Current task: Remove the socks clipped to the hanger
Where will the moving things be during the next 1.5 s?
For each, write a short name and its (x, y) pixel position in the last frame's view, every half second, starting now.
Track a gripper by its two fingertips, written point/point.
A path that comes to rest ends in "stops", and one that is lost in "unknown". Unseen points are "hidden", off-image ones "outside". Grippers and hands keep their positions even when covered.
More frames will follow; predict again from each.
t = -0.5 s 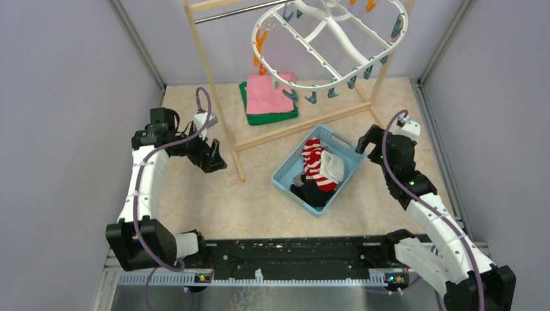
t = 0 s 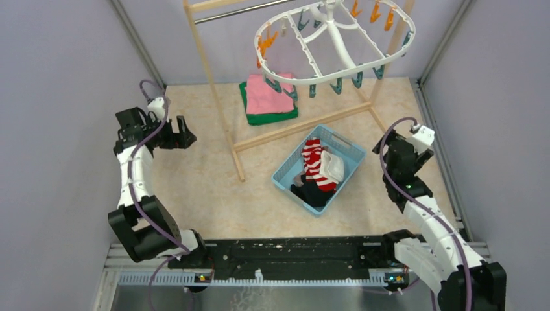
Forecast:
robot's left gripper: (176, 137)/(196, 138) (197, 152)/(214, 151) (203, 149)/(222, 151) (214, 153)/(234, 159)

